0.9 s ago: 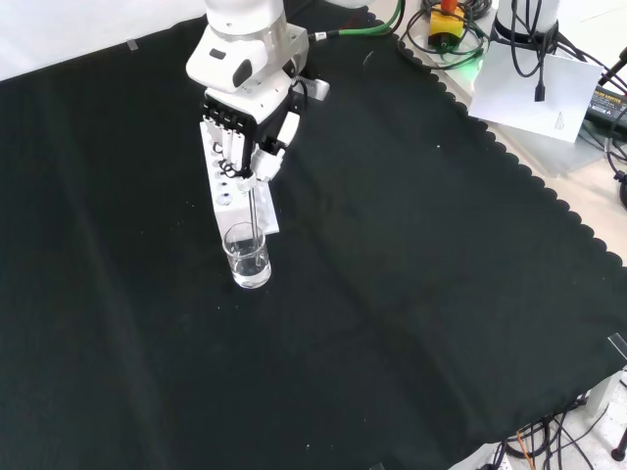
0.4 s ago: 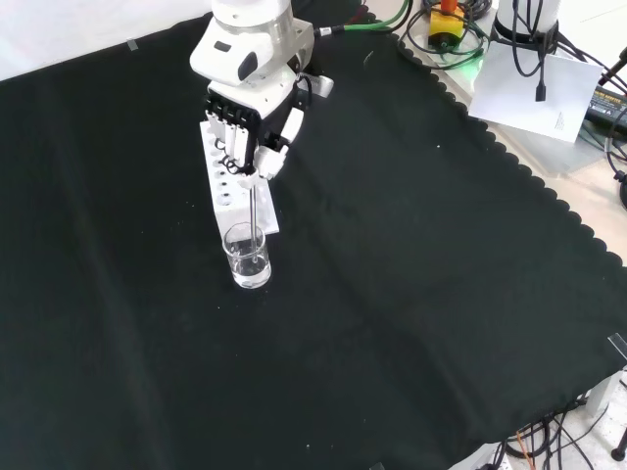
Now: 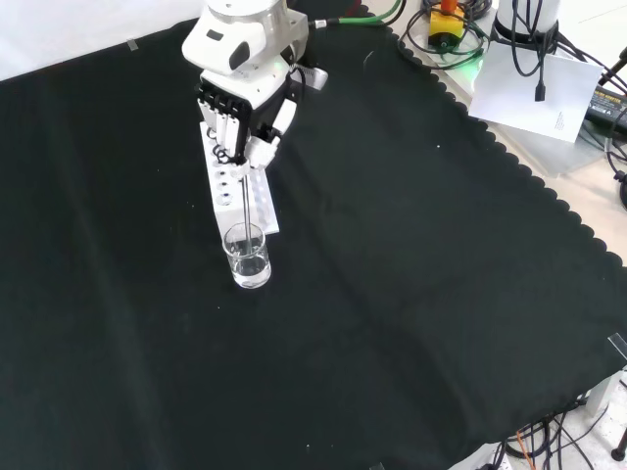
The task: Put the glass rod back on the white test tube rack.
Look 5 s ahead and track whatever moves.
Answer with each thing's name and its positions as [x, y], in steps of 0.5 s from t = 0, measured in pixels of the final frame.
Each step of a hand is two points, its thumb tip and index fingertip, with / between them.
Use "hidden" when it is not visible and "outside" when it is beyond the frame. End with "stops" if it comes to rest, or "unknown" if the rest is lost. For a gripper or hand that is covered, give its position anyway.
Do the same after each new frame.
glass rod: [246, 205] [235, 177] [227, 151] [222, 140] [219, 141] [216, 147] [215, 155] [217, 164] [220, 167] stops
white five-fingered robot hand: [254, 163]/[239, 172] [245, 130]/[229, 137] [236, 98]/[218, 104] [230, 88]/[212, 94] [225, 91]/[207, 97] [220, 99]/[202, 106] [216, 109]/[199, 117] [218, 121]/[202, 129] [221, 125]/[204, 133] [222, 124]/[205, 131] [224, 129]/[207, 136]

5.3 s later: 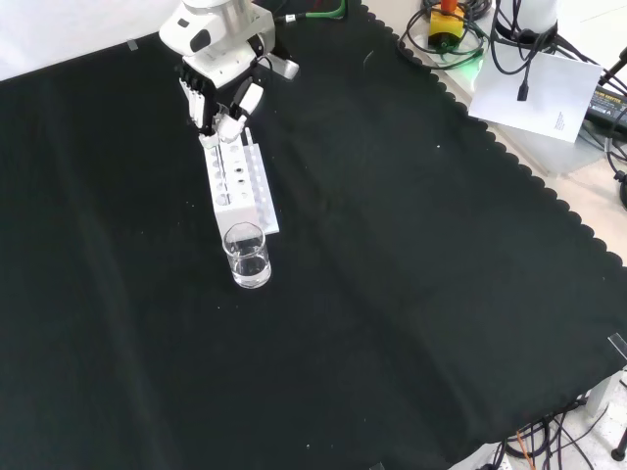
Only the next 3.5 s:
white five-fingered robot hand: [225, 135]/[209, 142] [226, 134]/[207, 141] [227, 133]/[205, 141] [227, 132]/[204, 140] [226, 126]/[201, 133] [224, 119]/[199, 127] [222, 113]/[196, 120] [223, 104]/[195, 110]

